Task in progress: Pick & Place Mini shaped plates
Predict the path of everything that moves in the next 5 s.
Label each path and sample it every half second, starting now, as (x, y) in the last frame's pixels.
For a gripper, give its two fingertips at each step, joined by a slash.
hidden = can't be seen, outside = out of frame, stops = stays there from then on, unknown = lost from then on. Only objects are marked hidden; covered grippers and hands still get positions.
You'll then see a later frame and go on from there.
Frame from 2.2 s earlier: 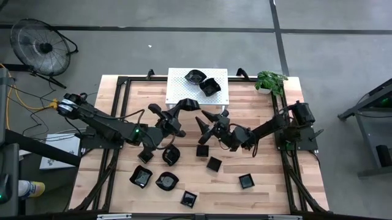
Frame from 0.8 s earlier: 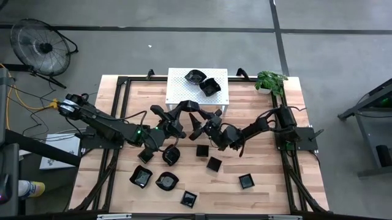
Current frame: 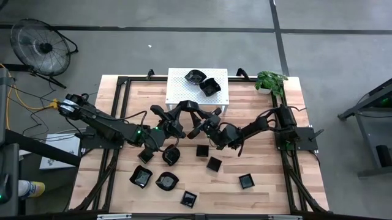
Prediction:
black curved mini dish: (189, 106) (188, 106) (187, 111) (187, 111) (192, 107) (209, 90) (215, 80) (212, 81) stops
robot's left gripper: (181, 106)/(181, 106) (181, 106)/(181, 106) (182, 106)/(185, 111) (173, 106)/(178, 112) (165, 108)/(170, 114) (154, 103)/(159, 110) (148, 101)/(153, 108) (146, 104)/(152, 110) stops
robot's right gripper: (190, 109)/(194, 107) (192, 108)/(193, 108) (192, 108)/(192, 108) (195, 108)/(195, 108) (196, 106)/(196, 106) (218, 85)/(218, 85) (219, 79)/(219, 79) (216, 78)/(216, 78) (219, 78)/(219, 78) (217, 79)/(217, 79) (214, 84)/(214, 84)

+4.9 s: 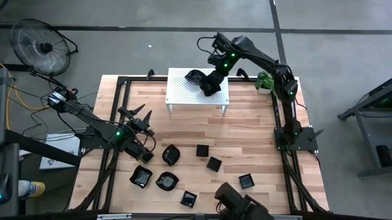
robot's right gripper: (212, 83)/(212, 83) (215, 81)/(215, 81) (216, 81)/(216, 81) (216, 82)/(216, 82) (215, 83)/(216, 82) (216, 81)/(218, 79) (203, 87)/(203, 84) (194, 96)/(193, 93) (197, 95)/(197, 93) (195, 92)/(195, 89) (210, 78)/(210, 75)

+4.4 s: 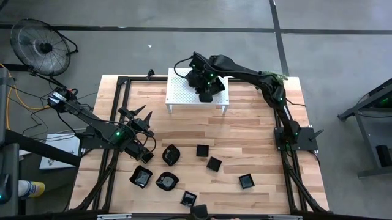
robot's left gripper: (146, 106)/(152, 111) (146, 106)/(152, 112) (146, 107)/(152, 113) (147, 110)/(152, 117) (148, 111)/(153, 117) (150, 113)/(155, 119) (150, 115)/(155, 121) stops
robot's right gripper: (196, 93)/(196, 90) (206, 78)/(205, 75) (220, 94)/(220, 91) (218, 114)/(218, 111) (218, 134)/(217, 131) (223, 150)/(223, 148) (233, 161)/(233, 159) (243, 174)/(242, 171) (246, 178)/(246, 175) stops

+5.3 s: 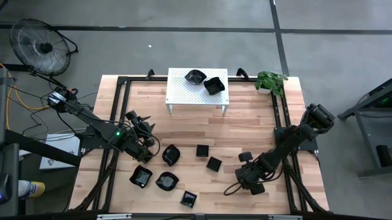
black square mini plate: (246, 181) (246, 181) (246, 182) (234, 168) (222, 154) (199, 116) (183, 92) (180, 92) (177, 93) stops
robot's right gripper: (245, 178)/(244, 175) (245, 179)/(244, 176) (244, 178)/(244, 178) (239, 174)/(239, 174) (224, 151)/(224, 151) (199, 113)/(199, 113) (186, 89)/(186, 89) (185, 90)/(185, 90) (181, 92)/(181, 92) (182, 95)/(182, 95) (181, 99)/(181, 99)

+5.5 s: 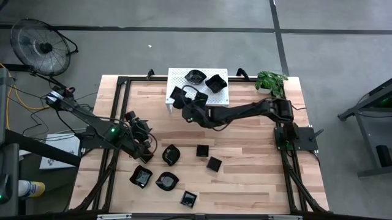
robot's right gripper: (183, 97)/(183, 97) (182, 97)/(182, 97) (183, 94)/(184, 95) (182, 93)/(185, 94) (182, 96)/(186, 96) (191, 101)/(195, 98) (205, 125)/(207, 120) (216, 145)/(217, 140) (216, 153)/(217, 149) (218, 161)/(219, 158) (215, 162)/(216, 158)

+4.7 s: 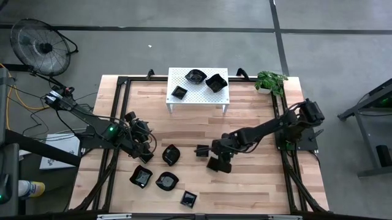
black square mini plate: (214, 164) (214, 164) (214, 164) (214, 164) (214, 162) (207, 147) (199, 126) (190, 104) (188, 103) stops
robot's left gripper: (149, 123)/(152, 130) (149, 122)/(152, 129) (150, 123)/(153, 130) (150, 123)/(153, 130) (150, 123)/(153, 130) (150, 123)/(153, 131) (150, 124)/(153, 131) (155, 121)/(159, 128) (165, 111)/(170, 118) (172, 103)/(179, 110) (178, 100)/(183, 107)
robot's right gripper: (218, 160)/(218, 157) (216, 161)/(217, 155) (216, 163)/(216, 158) (216, 162)/(216, 160) (216, 159)/(216, 158) (209, 144)/(209, 144) (196, 117)/(196, 117) (194, 102)/(194, 101) stops

